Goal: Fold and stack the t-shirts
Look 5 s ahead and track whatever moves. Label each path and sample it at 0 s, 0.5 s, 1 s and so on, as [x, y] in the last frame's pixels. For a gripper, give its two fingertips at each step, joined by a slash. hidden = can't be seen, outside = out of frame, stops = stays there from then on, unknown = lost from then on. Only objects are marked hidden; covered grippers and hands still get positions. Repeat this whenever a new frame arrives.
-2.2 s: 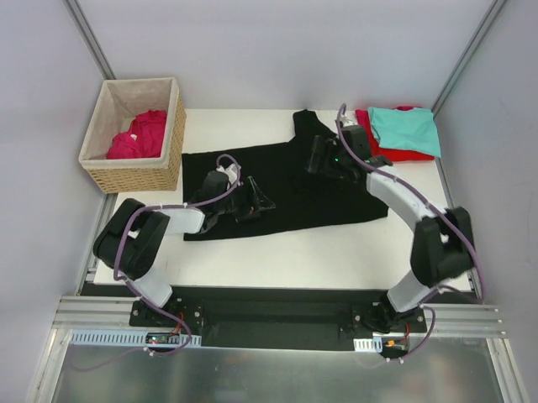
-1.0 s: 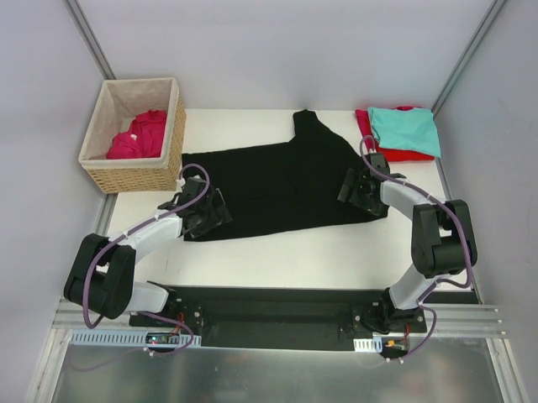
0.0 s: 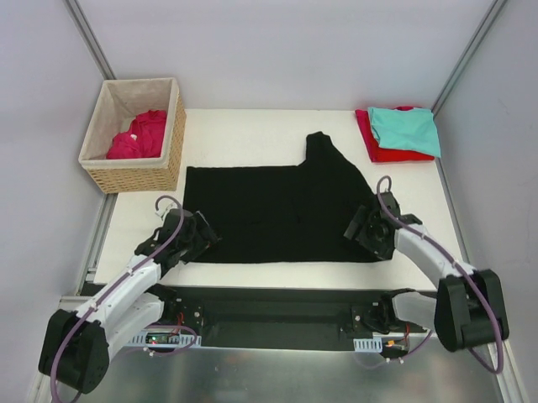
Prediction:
black t-shirt: [289, 210] [288, 216] [287, 217] [287, 217] [287, 217] [289, 223] [291, 227] [293, 230] [294, 232] stops
robot's left gripper: [198, 251]/[218, 237] [195, 259]/[214, 244] [192, 219]/[214, 204] [189, 218]/[212, 203] [189, 223]/[212, 209] [187, 226]/[210, 212] [185, 226]/[209, 211] [195, 232]/[217, 218] [196, 248]/[217, 234] [199, 253]/[217, 238] [196, 263]/[213, 247]
robot's right gripper: [347, 239]/[371, 252] [359, 257]/[383, 274] [347, 207]/[375, 219] [313, 205]/[338, 213] [299, 214]/[324, 219] [306, 223]/[331, 228] [318, 243]/[343, 247] [324, 229]/[352, 234] stops

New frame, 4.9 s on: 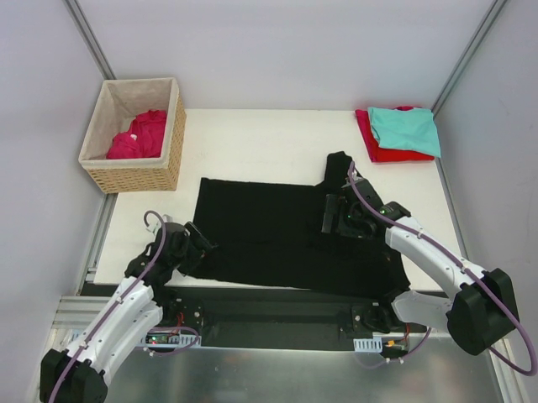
robot's left gripper: [198, 261]/[214, 245] [188, 274]/[205, 256] [178, 224]/[203, 205] [180, 210]/[201, 193] [191, 204]/[210, 188] [192, 204]/[212, 188] [192, 204]/[212, 188] [191, 205]/[210, 189] [188, 195]/[205, 180] [185, 194]/[196, 185] [184, 194]/[191, 188]
robot's right gripper: [322, 228]/[350, 232] [321, 227]/[349, 232] [323, 183]/[349, 190] [333, 140]/[355, 152] [329, 152]/[348, 164] [326, 154]/[340, 163] [331, 161]/[331, 161] stops

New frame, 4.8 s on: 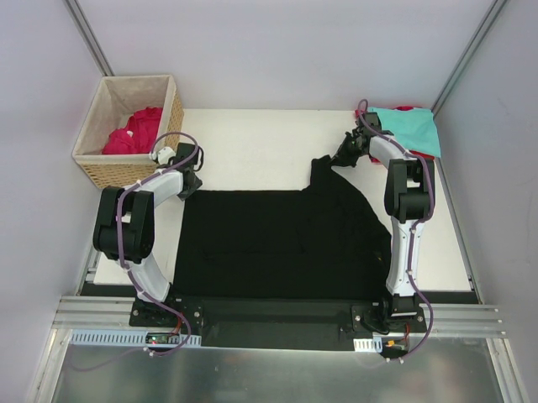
robot's left gripper: [185, 194]/[192, 188] [187, 191]/[189, 190] [182, 195]/[193, 187] [185, 194]/[190, 189] [187, 192]/[188, 192] [194, 189]/[194, 188] [196, 203]/[197, 203] [213, 200]/[226, 194] [201, 190]/[221, 174] [195, 193]/[214, 175] [193, 198]/[213, 181]

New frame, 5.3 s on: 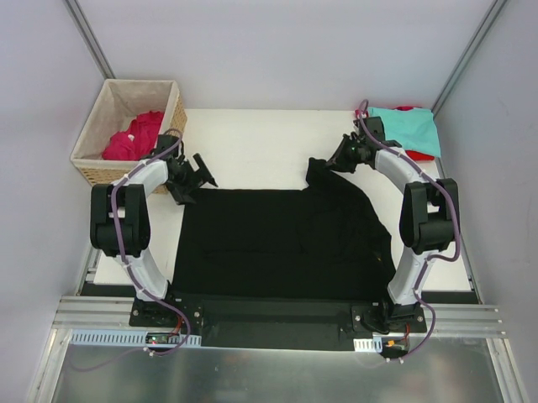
black t-shirt: [289, 238] [289, 238] [289, 238] [289, 238] [289, 238] [289, 238] [289, 238] [290, 238] [296, 237] [303, 237] [303, 237]
robot's left gripper: [195, 200]/[216, 184] [194, 181]/[213, 166] [219, 173]/[239, 160] [217, 187]/[243, 177] [198, 209]/[224, 197] [193, 208]/[221, 196] [191, 217]/[219, 205] [192, 218]/[219, 206] [192, 218]/[219, 207] [192, 209]/[219, 198] [193, 200]/[218, 188]
robot's right gripper: [325, 166]/[325, 166] [325, 166]/[325, 166] [324, 166]/[324, 166] [327, 165]/[327, 165] [332, 171]/[334, 172] [314, 177]/[340, 184] [325, 234]/[352, 238] [322, 232]/[348, 238] [333, 225]/[358, 234] [338, 217]/[364, 227] [335, 181]/[362, 191]

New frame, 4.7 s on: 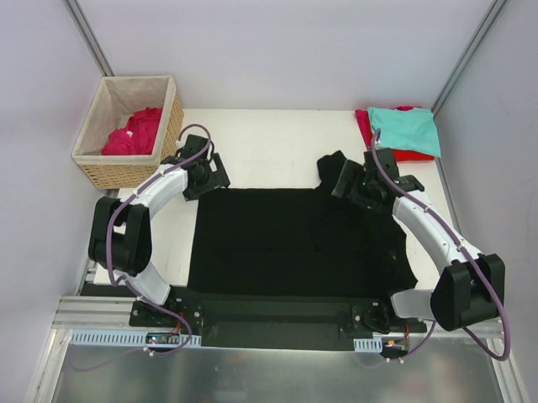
robot's left gripper: [198, 196]/[224, 185] [192, 201]/[216, 189] [197, 191]/[213, 182] [200, 189]/[205, 186] stops
robot's right gripper: [334, 193]/[360, 203] [334, 176]/[361, 186] [334, 181]/[360, 191] [332, 183]/[358, 192] [333, 165]/[357, 176] [325, 140]/[345, 151] [340, 137]/[357, 150] [334, 139]/[347, 151] [335, 147]/[343, 156] [334, 152]/[339, 156] [337, 157]/[337, 157]

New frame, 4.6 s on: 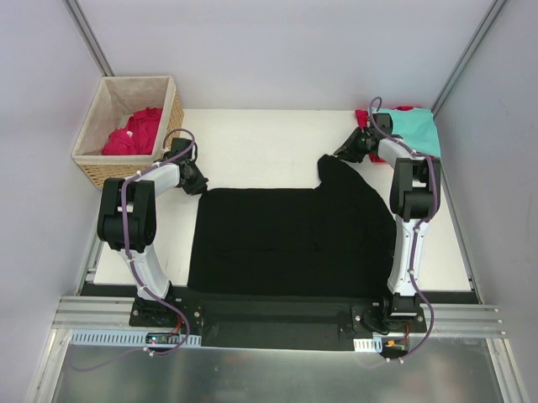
robot's left gripper: [205, 190]/[206, 189] [205, 190]/[206, 189] [204, 185]/[206, 184] [206, 179]/[207, 178] [208, 181]/[209, 180] stops
robot's right gripper: [335, 154]/[338, 156] [337, 157]/[337, 157] [341, 141]/[341, 141] [335, 135]/[352, 146] [332, 144]/[348, 153] [331, 145]/[348, 149] [340, 154]/[354, 157] [342, 152]/[353, 154] [339, 154]/[348, 156] [344, 156]/[344, 156] [338, 154]/[347, 157]

